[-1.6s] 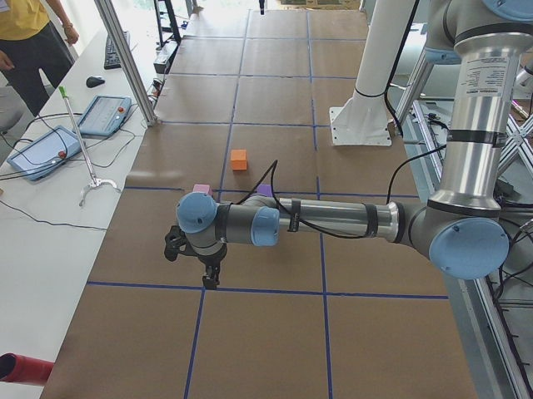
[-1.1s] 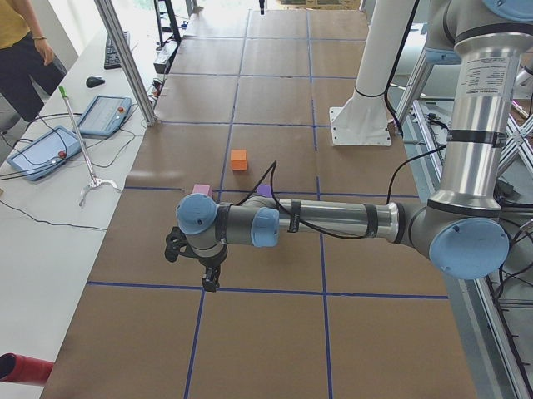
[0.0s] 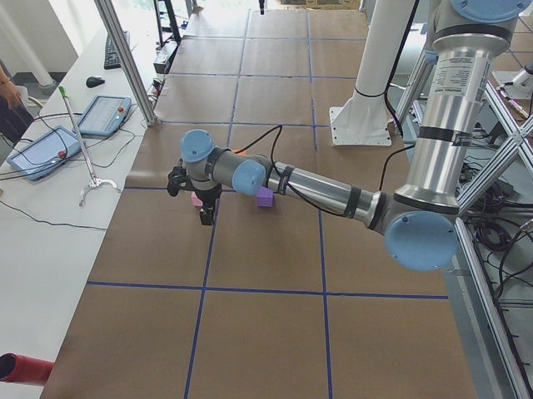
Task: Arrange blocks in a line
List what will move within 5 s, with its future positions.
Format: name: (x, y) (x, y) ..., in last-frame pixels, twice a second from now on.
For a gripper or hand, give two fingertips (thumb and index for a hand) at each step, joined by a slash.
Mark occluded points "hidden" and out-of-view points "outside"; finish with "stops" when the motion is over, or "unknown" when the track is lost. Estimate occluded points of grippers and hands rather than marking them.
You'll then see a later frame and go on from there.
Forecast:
orange cube: (239, 160) (239, 160) (239, 160) (239, 160) (239, 160) (239, 160) (237, 156) (235, 152) (233, 163) (232, 180) (231, 186)
left gripper: (206, 224)/(208, 217) (219, 188)/(221, 182) (232, 157)/(233, 151) (233, 159)/(234, 153) (235, 162)/(236, 156) (236, 166)/(237, 159) (235, 164)/(236, 156) (233, 159)/(234, 152) (231, 171)/(232, 163) (229, 187)/(230, 179) (228, 193)/(229, 186)

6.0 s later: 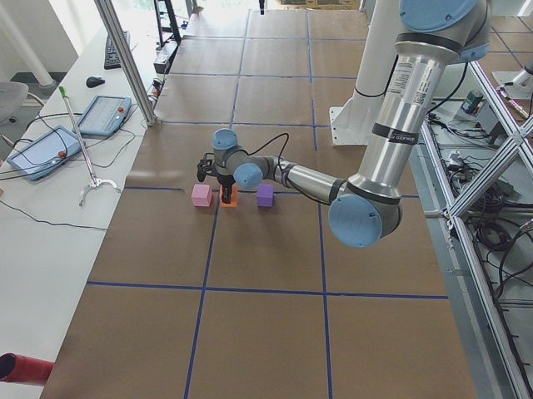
left gripper: (226, 203)/(227, 195) (226, 203)/(228, 195) (226, 204)/(228, 195) (227, 203)/(229, 195) (228, 203)/(229, 196) (229, 204)/(230, 196) (229, 205)/(230, 196) (222, 194)/(224, 186) (214, 181)/(216, 174) (199, 211)/(202, 204) (186, 242)/(188, 234)
hand on the left: outside outside outside (18, 102)/(16, 108) (27, 95)/(25, 100) (44, 81)/(41, 86) (61, 67)/(58, 71) (58, 62)/(54, 66) (51, 59)/(47, 62) stops
hand on the right: outside outside outside (28, 53)/(33, 53) (33, 50)/(38, 50) (44, 43)/(47, 45) (55, 36)/(57, 40) (60, 36)/(63, 39) (64, 37)/(68, 40) (61, 36)/(65, 39) (58, 35)/(62, 38)

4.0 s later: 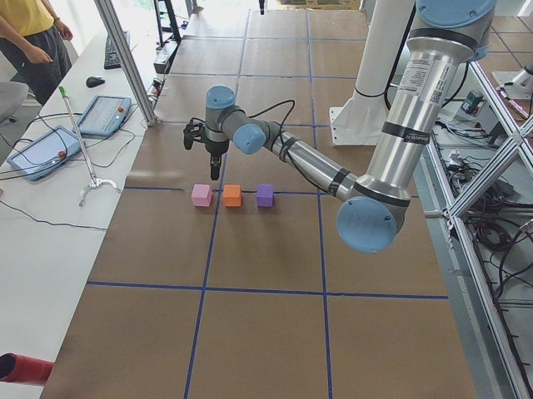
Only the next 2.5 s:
left gripper: (214, 180)/(216, 174) (199, 212)/(201, 205) (186, 243)/(189, 235) (189, 268)/(191, 260) (191, 294)/(194, 285) (193, 315)/(196, 305)

